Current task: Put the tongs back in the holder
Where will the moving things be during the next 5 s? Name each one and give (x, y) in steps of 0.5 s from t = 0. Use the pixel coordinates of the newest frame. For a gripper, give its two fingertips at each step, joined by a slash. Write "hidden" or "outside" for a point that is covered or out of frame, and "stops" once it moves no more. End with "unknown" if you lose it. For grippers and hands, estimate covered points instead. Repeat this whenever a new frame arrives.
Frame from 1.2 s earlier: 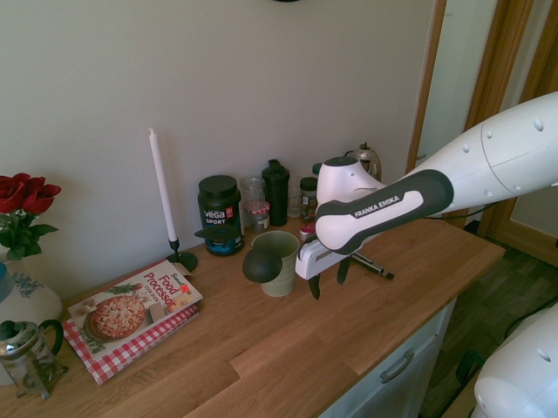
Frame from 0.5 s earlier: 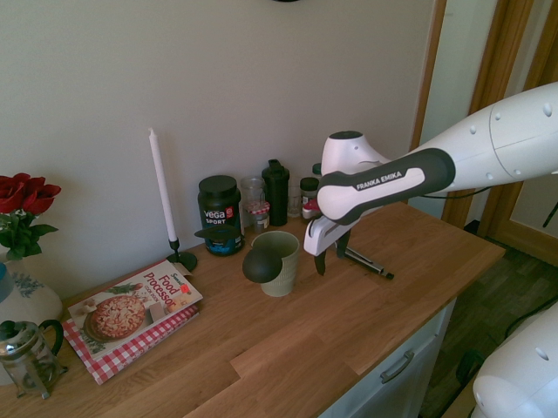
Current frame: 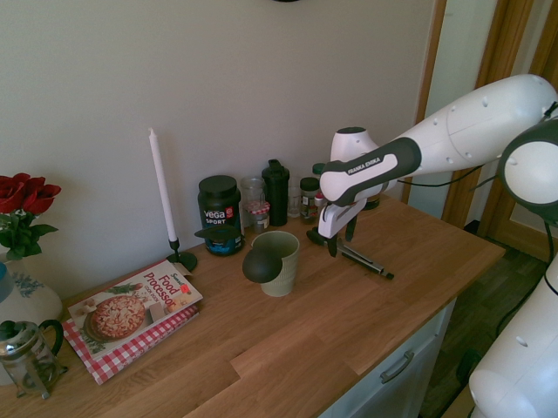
metal tongs with black tips: (347, 253) (347, 253) (347, 253) (347, 253) (347, 253) (348, 244) (349, 232) (343, 202) (308, 172) (287, 176) (278, 189)
robot gripper: (334, 257)/(348, 241) (326, 256)/(340, 242) (320, 257)/(335, 244) (323, 256)/(336, 246) (328, 255)/(336, 248) (332, 245)/(338, 239) (335, 231)/(340, 226) (329, 200)/(335, 195) (296, 163)/(303, 159) (278, 165)/(286, 161) (271, 178)/(280, 175)

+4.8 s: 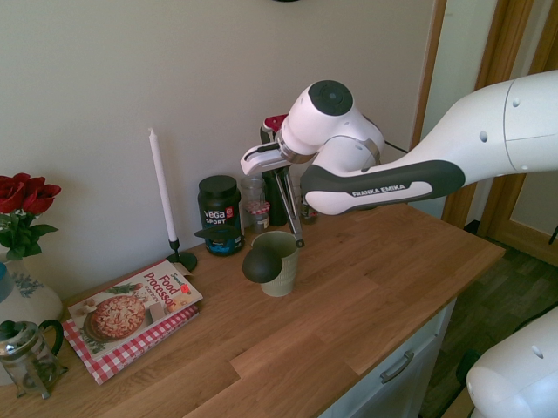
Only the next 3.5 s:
metal tongs with black tips: (282, 185) (273, 195) (269, 210) (268, 221) (270, 227) stops
black ladle: (265, 266) (265, 266) (265, 266) (258, 263) (252, 261) (250, 263) stops
robot gripper: (275, 175)/(283, 172) (265, 184)/(274, 180) (261, 197)/(270, 193) (259, 207)/(268, 204) (261, 215)/(271, 212) (263, 216)/(273, 213) stops

